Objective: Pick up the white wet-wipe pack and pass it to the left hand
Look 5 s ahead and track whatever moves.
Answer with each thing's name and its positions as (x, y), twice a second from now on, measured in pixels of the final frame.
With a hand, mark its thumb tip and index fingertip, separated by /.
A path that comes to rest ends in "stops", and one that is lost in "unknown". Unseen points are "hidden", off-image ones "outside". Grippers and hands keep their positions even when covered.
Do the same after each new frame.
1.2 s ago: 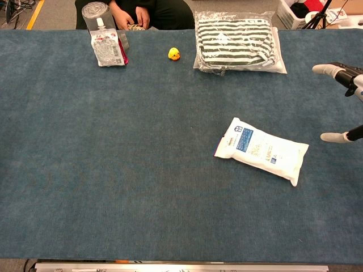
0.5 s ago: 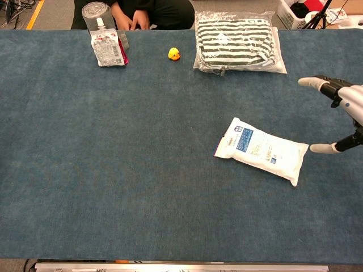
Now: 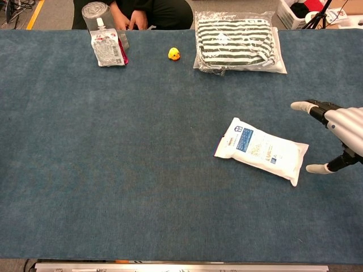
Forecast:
white wet-wipe pack with blue label: (263, 151) (263, 151) (263, 151) (263, 151) (261, 149) (259, 146) (256, 137) (251, 117) (228, 92) (204, 73) (189, 66)
left robot hand: outside outside outside outside outside outside outside outside outside (41, 109)/(51, 63) (74, 77)/(91, 59)
right robot hand: (307, 168)/(292, 105) (296, 179)/(280, 120) (293, 182)/(281, 124) (290, 186)/(282, 130) (279, 183)/(275, 129) (273, 180)/(272, 129) (271, 171)/(269, 123) (269, 152)/(264, 104) (254, 127)/(241, 76) (235, 108)/(216, 54) (222, 101)/(201, 46)

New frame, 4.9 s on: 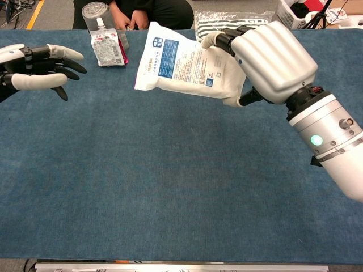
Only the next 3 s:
white wet-wipe pack with blue label: (191, 66) (185, 67) (184, 68) (178, 72) (171, 78) (170, 74) (166, 73)
left robot hand: (66, 79)/(83, 57) (107, 75)/(124, 61) (138, 82)/(154, 63) (149, 91)/(162, 67) (155, 93)/(163, 66) (153, 81)/(156, 58) (146, 73)/(147, 54)
right robot hand: (223, 101)/(203, 45) (218, 102)/(196, 47) (215, 103)/(194, 49) (211, 107)/(190, 53) (206, 113)/(183, 61) (204, 112)/(183, 59) (203, 111)/(176, 45)

